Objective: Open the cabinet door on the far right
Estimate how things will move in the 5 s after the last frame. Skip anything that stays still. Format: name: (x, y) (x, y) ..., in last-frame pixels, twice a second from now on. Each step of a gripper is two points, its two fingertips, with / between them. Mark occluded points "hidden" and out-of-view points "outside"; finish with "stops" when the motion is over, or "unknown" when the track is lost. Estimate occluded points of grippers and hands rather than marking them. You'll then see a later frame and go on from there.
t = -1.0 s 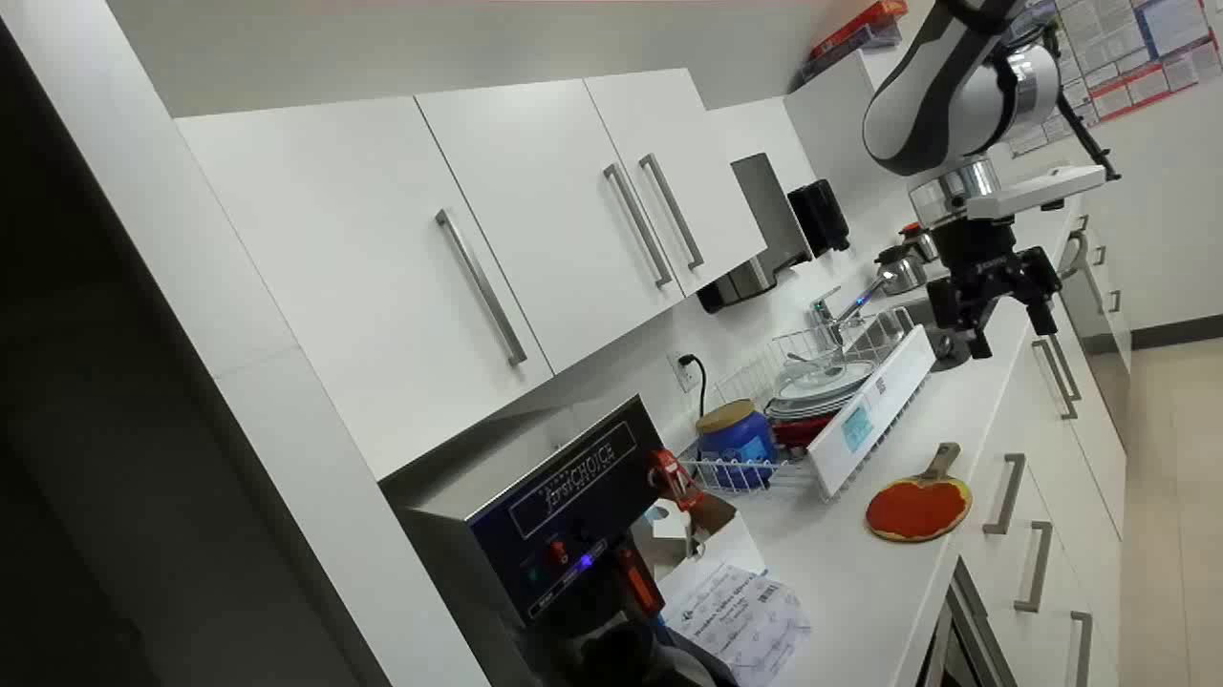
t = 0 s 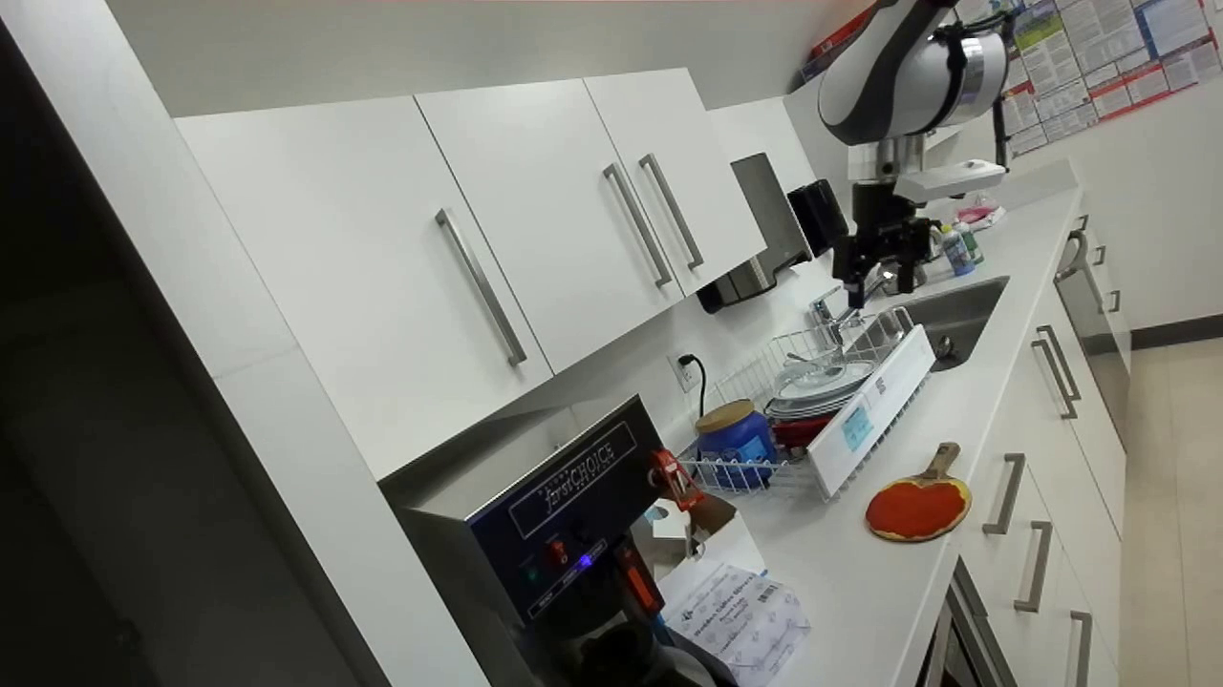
gripper: (902, 293)/(858, 308) (804, 227)/(770, 241) (798, 224)/(762, 237) (741, 205)/(709, 217) (702, 185)/(673, 197) (693, 191)/(666, 204) (697, 203)/(670, 217) (691, 218)/(670, 228) (684, 224)/(679, 226) (688, 221)/(683, 224) (713, 208)/(710, 210)

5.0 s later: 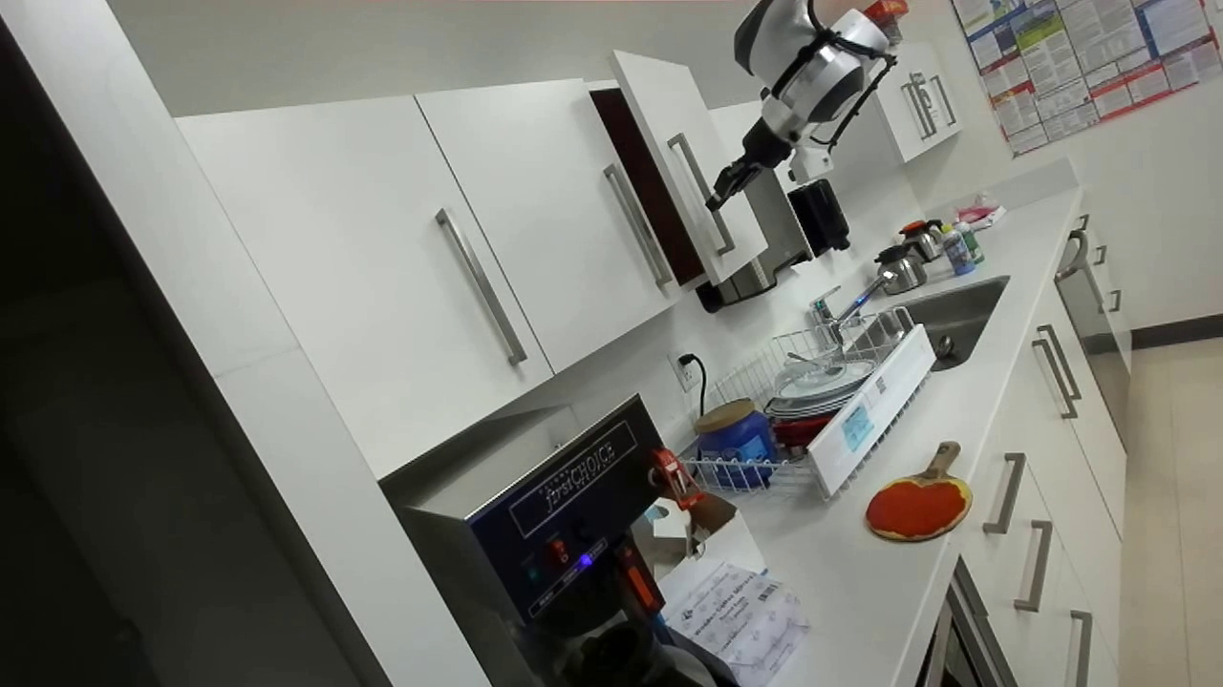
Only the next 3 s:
white cabinet door with metal handle: (696, 162) (718, 149) (735, 141) (742, 137) (754, 131) (769, 124) (785, 117)
gripper: (713, 208)/(710, 210) (758, 185)/(757, 185) (778, 175)/(776, 175) (789, 169)/(788, 169) (796, 165)/(794, 165) (845, 116)/(830, 116) (892, 83)/(852, 97)

